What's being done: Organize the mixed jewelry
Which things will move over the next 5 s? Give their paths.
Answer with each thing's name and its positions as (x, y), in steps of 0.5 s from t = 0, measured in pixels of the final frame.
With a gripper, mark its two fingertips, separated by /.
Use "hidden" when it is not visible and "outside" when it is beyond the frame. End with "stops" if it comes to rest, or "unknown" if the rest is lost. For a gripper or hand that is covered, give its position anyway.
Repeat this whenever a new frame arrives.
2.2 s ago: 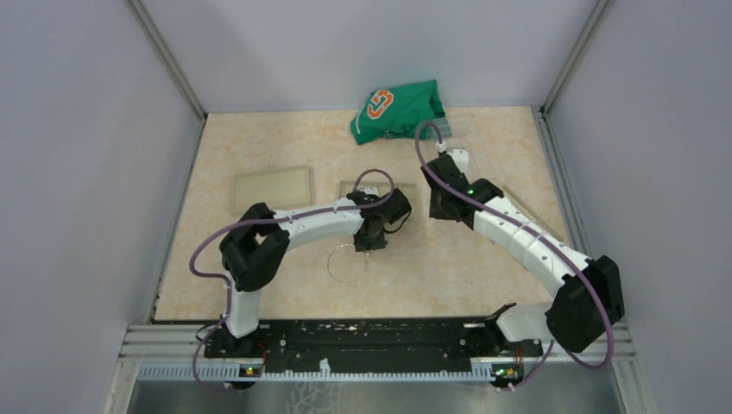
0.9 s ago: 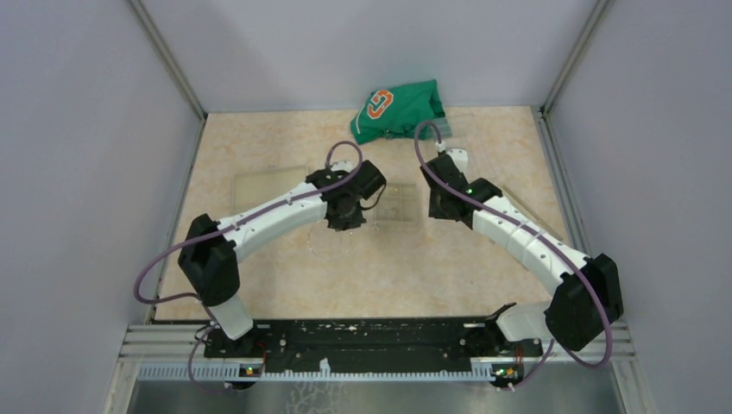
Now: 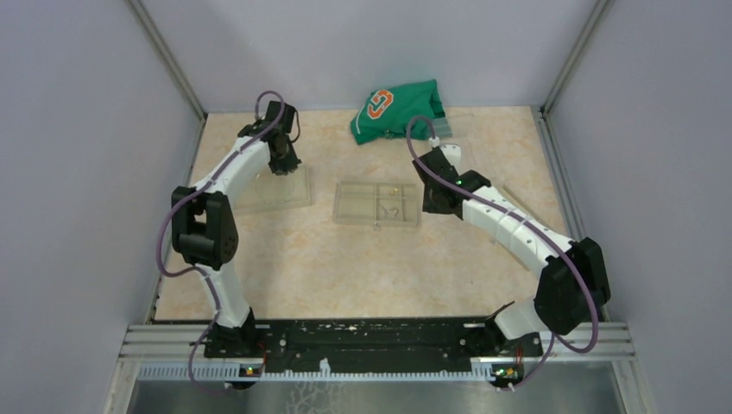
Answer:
beige compartment drawer with earrings: (377, 204) (377, 204) (377, 204) (377, 204) (377, 204) (377, 204) (378, 208) (380, 221) (383, 244) (382, 253) (382, 253)
clear acrylic jewelry box: (464, 158) (464, 158) (464, 158) (464, 158) (464, 158) (461, 161) (456, 163) (450, 164) (446, 165) (419, 163) (403, 158)
robot's left gripper: (287, 172)/(289, 171) (283, 181)/(285, 180) (276, 180)/(292, 173) (268, 202)/(289, 194) (288, 213)/(311, 206) (331, 179)/(353, 172) (373, 164)/(393, 160) (376, 199)/(394, 197) (386, 221)/(404, 222) (373, 216)/(396, 218) (320, 204)/(344, 201)
robot's right gripper: (432, 205)/(440, 205) (432, 205)/(439, 206) (435, 200)/(443, 201) (457, 178)/(468, 183) (489, 155)/(511, 170) (471, 159)/(490, 174) (448, 163)/(466, 178) (452, 162)/(471, 177) (450, 166)/(467, 181) (401, 171)/(418, 183) (363, 163)/(381, 175)

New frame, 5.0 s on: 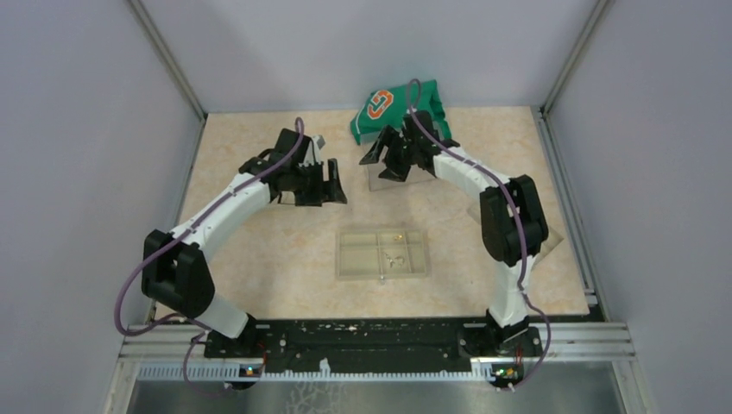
beige compartment drawer with earrings: (382, 253) (382, 253) (382, 253) (384, 251) (395, 241) (406, 233) (411, 230) (419, 216) (413, 201) (404, 198) (405, 196)
robot's left gripper: (323, 204)/(346, 201) (310, 209)/(334, 204) (313, 211)/(336, 206) (332, 177)/(356, 171) (348, 136)/(373, 131) (356, 141)/(380, 137) (344, 158)/(368, 156) (334, 166)/(360, 165) (328, 163)/(354, 160) stops
robot's right gripper: (361, 162)/(379, 174) (427, 177)/(449, 186) (423, 252)/(439, 256) (421, 258)/(429, 260) (433, 260)/(434, 261) (454, 247)/(455, 247) (458, 243)/(459, 243) (469, 228)/(469, 228) (457, 210)/(457, 210) (447, 205)/(448, 205) (447, 201)/(448, 201)

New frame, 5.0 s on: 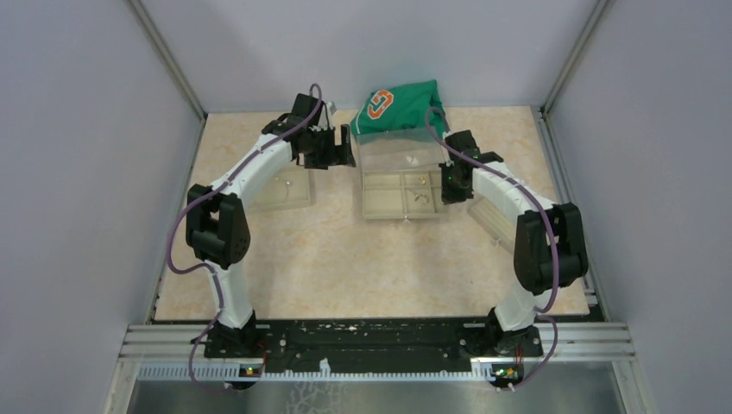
beige compartment drawer with earrings: (405, 196) (401, 191) (399, 190) (396, 191) (396, 187) (395, 184) (396, 181) (394, 179) (393, 175) stops
robot's left gripper: (328, 167)/(354, 164) (330, 168)/(355, 165) (331, 168)/(356, 166) (332, 169)/(357, 166) (332, 169)/(357, 166) (333, 170)/(358, 167) (335, 171)/(359, 168) (337, 171)/(361, 167) (338, 170)/(362, 166) (341, 166)/(365, 162) (343, 165)/(366, 161)
robot's right gripper: (447, 201)/(448, 201) (445, 195)/(446, 195) (443, 194)/(443, 194) (438, 194)/(439, 194) (438, 188)/(439, 188) (437, 186)/(437, 186) (436, 184)/(437, 184) (437, 182)/(437, 182) (435, 180)/(436, 180) (433, 176)/(434, 176) (420, 166)/(439, 168)

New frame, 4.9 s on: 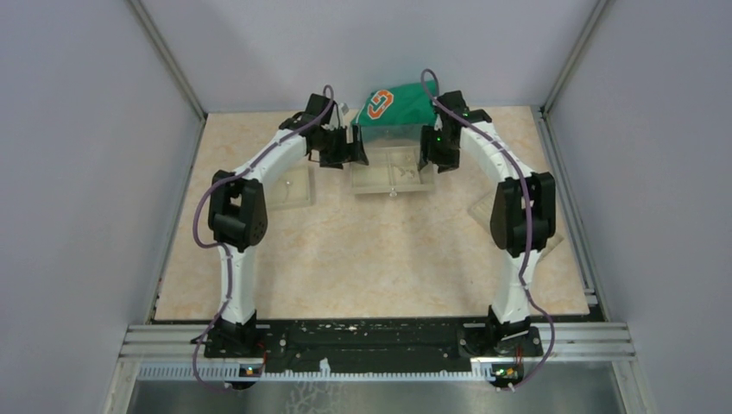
beige compartment drawer with earrings: (392, 170) (392, 170) (392, 170) (392, 170) (394, 181) (401, 202) (407, 208) (404, 205) (401, 201) (380, 182) (384, 183)
clear acrylic jewelry box: (391, 157) (391, 157) (391, 157) (391, 157) (391, 167) (392, 188) (392, 192) (390, 191) (388, 189) stops
robot's left gripper: (342, 166)/(366, 162) (343, 152)/(367, 146) (341, 127)/(362, 118) (349, 130)/(367, 120) (350, 144)/(368, 134) (344, 185)/(366, 177) (343, 152)/(367, 145) (354, 161)/(377, 155) (365, 172)/(386, 166) (361, 172)/(382, 166) (356, 161)/(380, 155)
robot's right gripper: (420, 169)/(438, 171) (440, 146)/(462, 155) (425, 117)/(442, 126) (412, 119)/(428, 129) (408, 130)/(423, 139) (408, 147)/(427, 156) (453, 159)/(462, 162) (432, 242)/(433, 242) (411, 225)/(411, 225) (395, 198)/(395, 198) (478, 186)/(490, 194)

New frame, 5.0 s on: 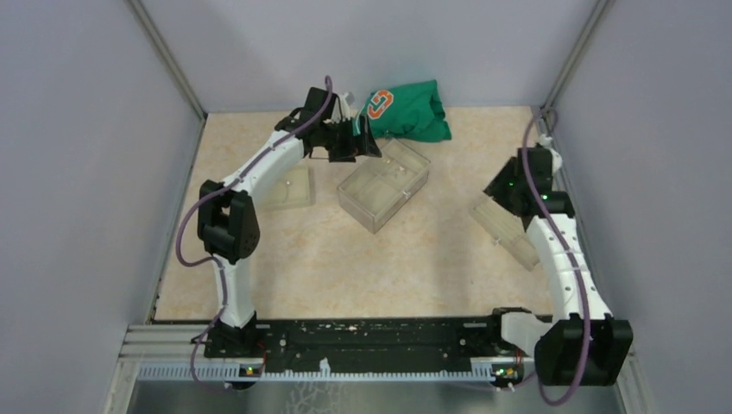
beige ridged ring drawer: (516, 228) (516, 228) (506, 229) (482, 231) (467, 241) (462, 240) (461, 240) (458, 247) (442, 233) (428, 226) (421, 215)
robot's left gripper: (356, 160)/(380, 154) (345, 159)/(370, 154) (342, 167)/(368, 162) (342, 167)/(367, 163) (341, 168)/(367, 164) (341, 174)/(366, 170) (340, 176)/(365, 173) (340, 174)/(365, 170) (343, 165)/(367, 161) (345, 165)/(368, 160) (349, 172)/(371, 166)
robot's right gripper: (486, 189)/(498, 198) (504, 225)/(514, 234) (484, 218)/(494, 226) (439, 221)/(450, 226) (455, 241)/(471, 247) (491, 247)/(501, 260) (498, 246)/(501, 250) (496, 250)/(496, 251) (478, 226)/(479, 226) (461, 219)/(461, 220) (453, 209)/(453, 209)

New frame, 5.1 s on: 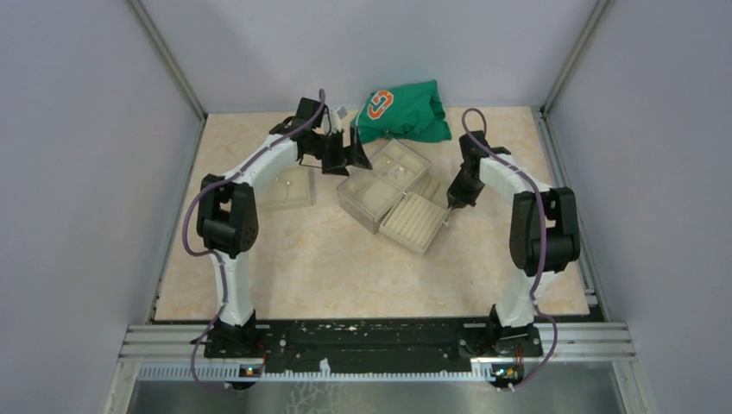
beige ridged ring drawer: (420, 214) (415, 210) (415, 209) (416, 209) (418, 208) (420, 206) (416, 203) (410, 197) (401, 190) stops
robot's left gripper: (350, 173)/(371, 167) (353, 177)/(373, 170) (353, 178)/(374, 172) (353, 178)/(374, 172) (354, 179)/(374, 173) (354, 179)/(374, 173) (355, 181)/(375, 175) (359, 183)/(379, 177) (365, 186)/(385, 181) stops
robot's right gripper: (451, 207)/(451, 208) (442, 206)/(443, 206) (443, 203)/(443, 203) (446, 204)/(446, 204) (450, 203)/(450, 203) (452, 202)/(453, 202) (452, 200)/(453, 200) (445, 197)/(446, 197) (429, 188)/(430, 189) (441, 187)/(441, 188) (426, 188)/(426, 189)

